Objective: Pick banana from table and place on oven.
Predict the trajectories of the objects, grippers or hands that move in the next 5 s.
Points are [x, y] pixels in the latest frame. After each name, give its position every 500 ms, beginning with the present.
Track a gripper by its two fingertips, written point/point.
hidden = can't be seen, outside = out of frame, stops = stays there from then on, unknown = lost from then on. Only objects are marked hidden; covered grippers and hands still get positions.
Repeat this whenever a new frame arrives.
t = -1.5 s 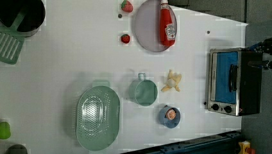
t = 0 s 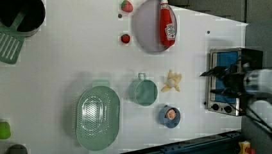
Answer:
peeled toy banana: [172, 82] [172, 82] [172, 82] [176, 83] [207, 79] [239, 75] [263, 74] [264, 79] [266, 84] [258, 80] [258, 80]
black robot gripper: [200, 76]/[210, 91] [178, 78]/[189, 91] [167, 78]/[177, 89] [168, 84]/[174, 90] [202, 80]/[205, 85] [235, 75]/[237, 81] [260, 73]/[261, 79] [260, 80]/[262, 85] [260, 86]/[264, 91] [261, 81]/[269, 91] [269, 76]/[271, 90]

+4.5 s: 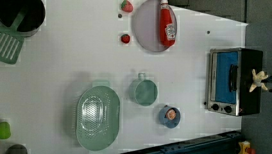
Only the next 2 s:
black robot gripper: [261, 81]/[269, 91] [269, 76]/[271, 90] outside [252, 63]/[264, 82] [248, 61]/[260, 82]

